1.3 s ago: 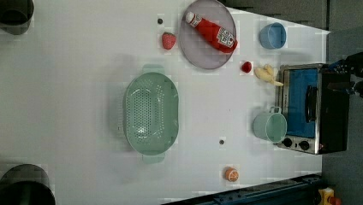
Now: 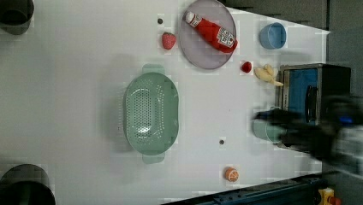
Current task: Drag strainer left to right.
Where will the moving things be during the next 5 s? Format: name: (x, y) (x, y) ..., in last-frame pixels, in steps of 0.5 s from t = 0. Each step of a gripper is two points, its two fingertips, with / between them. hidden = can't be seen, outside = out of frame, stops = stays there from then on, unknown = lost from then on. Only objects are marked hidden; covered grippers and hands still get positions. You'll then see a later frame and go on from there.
green oval strainer: (151, 114) (151, 114) (151, 114) (151, 114) (156, 113) (170, 110) (192, 109) (215, 109) (227, 110) (238, 110) (248, 110)
black robot gripper: (254, 117)/(278, 139) (190, 111)/(209, 137) (165, 102)/(177, 130) (158, 100)/(165, 128) (161, 103)/(166, 129) (177, 99)/(180, 124) (200, 97)/(201, 122) (219, 98)/(220, 122) (228, 100)/(230, 123) (239, 101)/(241, 123) (249, 102)/(253, 124)

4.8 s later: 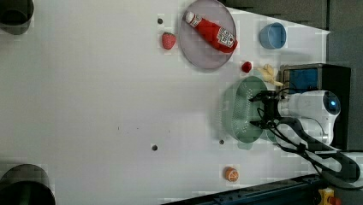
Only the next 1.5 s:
black robot gripper: (249, 100)/(250, 122) (257, 103)/(264, 125) (299, 95)/(310, 120) (333, 97)/(347, 122)

